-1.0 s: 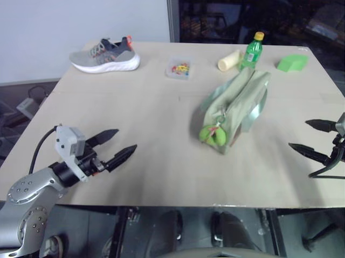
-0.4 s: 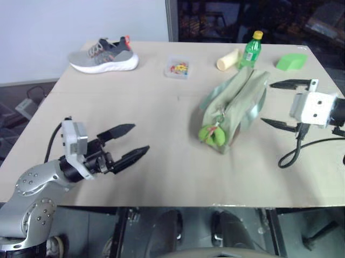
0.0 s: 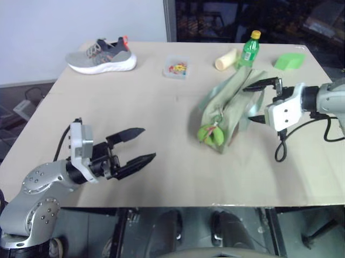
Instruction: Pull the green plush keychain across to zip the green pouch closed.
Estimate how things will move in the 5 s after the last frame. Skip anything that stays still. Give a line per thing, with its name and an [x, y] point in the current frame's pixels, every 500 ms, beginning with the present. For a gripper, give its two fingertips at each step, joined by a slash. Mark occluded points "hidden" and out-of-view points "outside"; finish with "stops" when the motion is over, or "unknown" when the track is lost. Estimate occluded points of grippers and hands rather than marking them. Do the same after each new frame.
green zipper pouch: [233, 108] [216, 103] [195, 101] [191, 101] [191, 100] [192, 100] [192, 100] [189, 101] [185, 102] stops
green plush keychain: [211, 135] [184, 112] [155, 105] [151, 104] [151, 104] [151, 104] [150, 104] [150, 98] [156, 83] [156, 76] [160, 76]
left gripper: [146, 129]/[156, 153] [140, 128]/[156, 148] [129, 117]/[149, 130] [123, 109]/[145, 121] [136, 103]/[156, 116] [142, 103]/[157, 117] [148, 103]/[159, 117] [151, 100]/[156, 109] [151, 77]/[158, 93] [125, 78]/[136, 92] [141, 109]/[154, 117]
right gripper: [242, 90]/[247, 118] [224, 95]/[224, 101] [180, 92]/[180, 96] [177, 92]/[177, 96] [178, 93]/[178, 96] [178, 93]/[178, 97] [178, 93]/[178, 97] [176, 94]/[176, 98] [173, 94]/[173, 98] stops

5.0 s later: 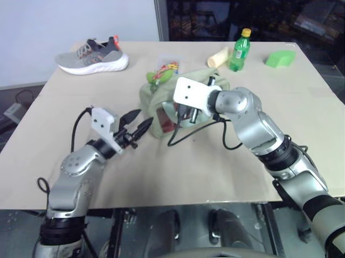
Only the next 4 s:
green zipper pouch: [184, 102] [184, 102] [183, 102] [183, 102] [180, 102] [178, 101] [177, 101] [178, 103] [181, 105]
green plush keychain: [160, 76] [160, 76] [158, 76] [158, 77] [163, 60] [198, 56] [238, 78] [241, 85] [240, 98]
left gripper: [141, 109]/[154, 117] [150, 113]/[155, 114] [150, 113]/[154, 114] [150, 113]/[155, 115] [145, 111]/[149, 113] [141, 110]/[145, 111] stops
right gripper: [173, 95]/[173, 99] [183, 85]/[176, 103] [168, 65]/[165, 88] [156, 66]/[155, 85] [160, 57]/[160, 65] [196, 56]/[195, 59] [236, 77]/[233, 79] [240, 84]/[237, 87] [239, 97]/[236, 100]

